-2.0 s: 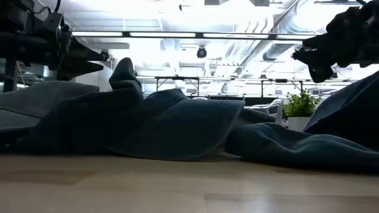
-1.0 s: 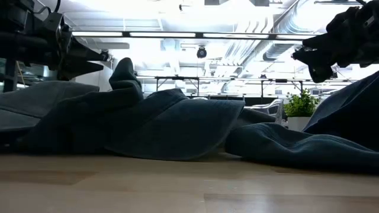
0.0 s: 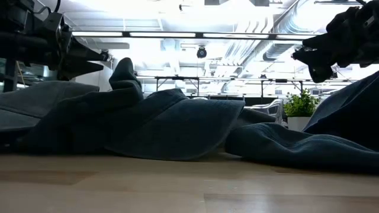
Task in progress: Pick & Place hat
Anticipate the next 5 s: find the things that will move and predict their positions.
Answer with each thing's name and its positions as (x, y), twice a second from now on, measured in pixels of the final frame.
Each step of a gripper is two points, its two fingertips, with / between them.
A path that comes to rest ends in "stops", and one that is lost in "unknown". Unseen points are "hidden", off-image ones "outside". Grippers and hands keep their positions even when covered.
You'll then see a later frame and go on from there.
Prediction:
robot's left gripper: (103, 69)/(103, 61) (103, 69)/(103, 61) (105, 50)/(104, 40) (105, 30)/(105, 18) (108, 27)/(110, 18) (86, 54)/(92, 41) (60, 76)/(75, 60) (36, 88)/(50, 77) (34, 104)/(47, 97) (30, 108)/(41, 106) (26, 104)/(26, 104)

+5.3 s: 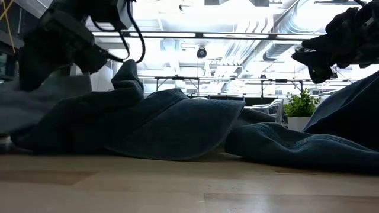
light gray cap: (36, 102) (76, 75) (117, 49) (158, 54) (155, 72) (148, 86) (143, 95) (143, 96) stops
robot's left gripper: (26, 93)/(26, 92) (72, 52)/(72, 52) (117, 44)/(117, 44) (161, 51)/(161, 51) (148, 71)/(148, 71) (139, 88)/(139, 88) (135, 96)/(135, 96) (141, 95)/(140, 95) (144, 90)/(140, 92) (154, 75)/(152, 78) (151, 80)/(153, 78)

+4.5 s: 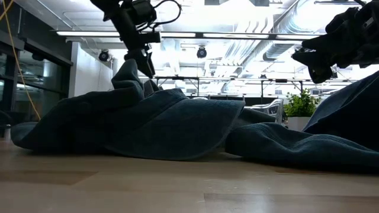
robot's left gripper: (154, 75)/(152, 78) (151, 80)/(153, 78) (147, 80)/(154, 74) (149, 93)/(159, 86) (151, 91)/(161, 85) (155, 95)/(166, 88) (151, 101)/(162, 96) (152, 103)/(161, 98) (157, 98)/(162, 93) (171, 74)/(174, 66) (182, 68)/(184, 60)

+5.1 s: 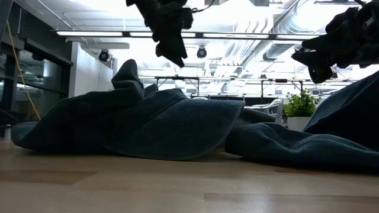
dark gray cap: (219, 124) (219, 124) (219, 124) (218, 124) (217, 124) (216, 120) (213, 109) (210, 87) (205, 61) (192, 51) (188, 54)
robot's left gripper: (183, 67)/(186, 58) (202, 75)/(208, 68) (202, 94)/(211, 90) (203, 104)/(214, 102) (203, 117)/(215, 116) (206, 115)/(211, 115) (206, 112)/(206, 112) (214, 67)/(214, 66) (210, 49)/(210, 49) (193, 37)/(193, 37) (188, 40)/(188, 40)

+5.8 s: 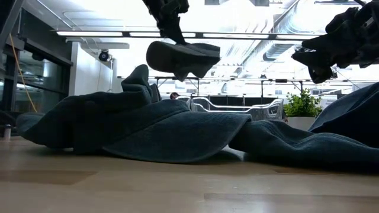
dark gray cap: (182, 59) (181, 59) (176, 65) (165, 69) (156, 78) (149, 87) (144, 90) (137, 91) (131, 97) (137, 96) (141, 95)
robot's left gripper: (184, 46)/(184, 46) (183, 45)/(183, 45) (177, 51)/(177, 51) (162, 55)/(162, 55) (150, 68)/(150, 68) (141, 86)/(141, 86) (147, 71)/(147, 71) (135, 79)/(135, 79) (125, 88)/(125, 88) (142, 91)/(142, 91) (147, 86)/(147, 86)

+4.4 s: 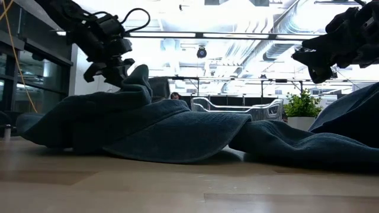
dark gray cap: (136, 96) (140, 95) (145, 94) (148, 86) (151, 73) (152, 69) (154, 67) (157, 65) (165, 50) (168, 28) (171, 20)
robot's left gripper: (135, 91)/(135, 91) (146, 89)/(146, 89) (148, 86)/(148, 86) (148, 81)/(148, 81) (151, 61)/(151, 61) (154, 55)/(154, 55) (155, 55)/(155, 55) (157, 53)/(157, 53) (165, 36)/(165, 36) (168, 13)/(168, 13) (170, 3)/(170, 3)
robot's right gripper: (304, 44)/(294, 55) (304, 44)/(294, 55) (304, 44)/(294, 55) (304, 44)/(294, 55) (294, 36)/(289, 48) (278, 46)/(280, 58) (226, 46)/(232, 56) (205, 48)/(208, 60) (204, 46)/(205, 53) (200, 35)/(202, 34) (196, 25)/(197, 23)

